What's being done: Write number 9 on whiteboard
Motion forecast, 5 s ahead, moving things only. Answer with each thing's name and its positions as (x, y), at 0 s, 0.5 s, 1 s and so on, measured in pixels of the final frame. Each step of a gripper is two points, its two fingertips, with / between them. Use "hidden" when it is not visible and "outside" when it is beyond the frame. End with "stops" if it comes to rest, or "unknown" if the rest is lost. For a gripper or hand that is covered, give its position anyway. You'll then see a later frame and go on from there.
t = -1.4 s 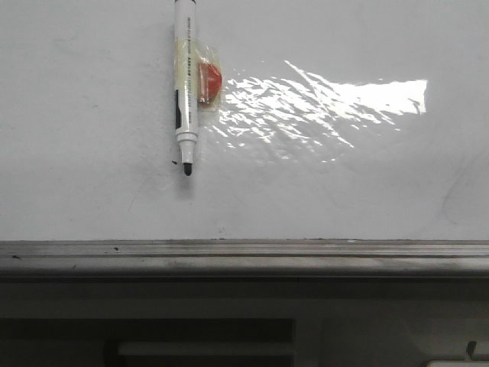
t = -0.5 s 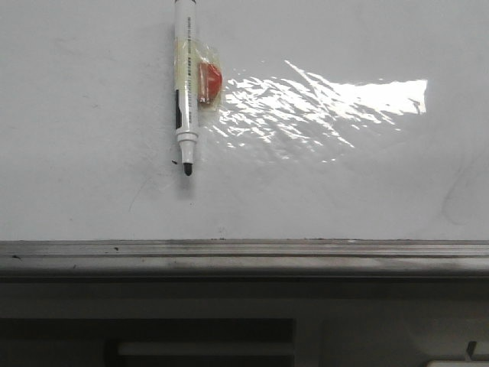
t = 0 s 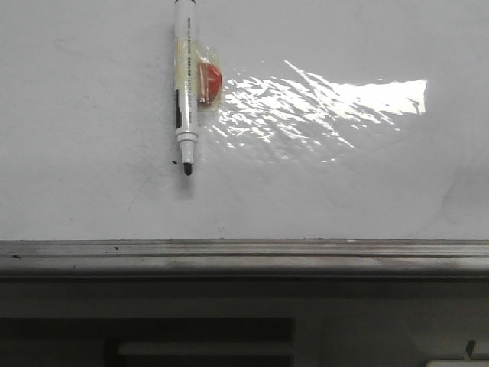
white marker with taped red magnet: (187, 84) (187, 84) (187, 84) (187, 84) (210, 82) (222, 87) (223, 95) (227, 100) (308, 38) (318, 6) (306, 5)
left gripper: outside outside outside (182, 110)/(125, 127) (209, 152)/(172, 147) (162, 198)/(151, 151) (128, 206)/(131, 142) (121, 185)/(132, 127) outside outside outside

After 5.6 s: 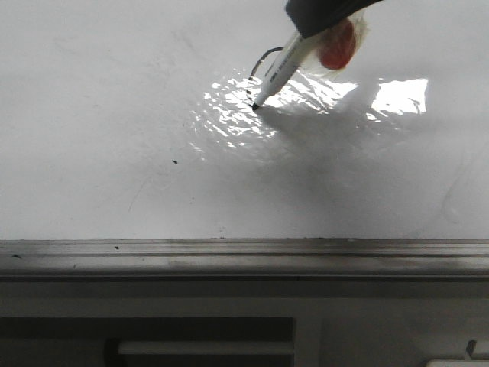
white marker with taped red magnet: (313, 34) (315, 6) (363, 128) (312, 35) (268, 49) (340, 84) (191, 89) (184, 99) (175, 116) (168, 131) (162, 103)
left gripper: outside outside outside outside (136, 130)/(122, 82) (174, 173)/(170, 111) (182, 180)/(147, 119) (187, 209)/(149, 145) (181, 232)/(142, 165) (177, 245)/(139, 182) (181, 188)/(144, 155)
right gripper: (303, 34)/(290, 12) outside (355, 161)/(338, 136) (301, 37)/(283, 13) (259, 59)/(233, 30) (325, 107)/(295, 78) (170, 103)/(137, 67) (162, 113)/(128, 78) (162, 90)/(125, 54) outside outside

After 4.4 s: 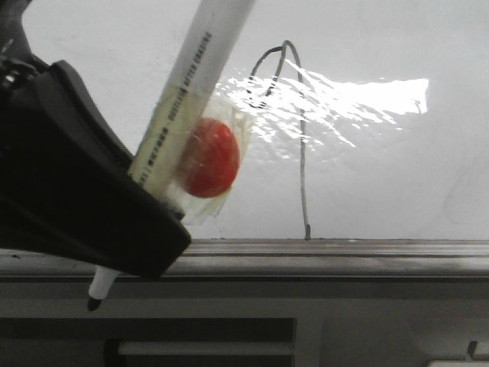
white marker with taped red magnet: (170, 136) (163, 109) (157, 81) (154, 67) (160, 70) (161, 76) stops
left gripper: (176, 257)/(138, 187) (180, 199)/(143, 160) (185, 142)/(148, 133) (190, 108)/(154, 119) (208, 103)/(165, 122) (243, 100)/(164, 149) (89, 8)/(19, 4) outside outside outside outside

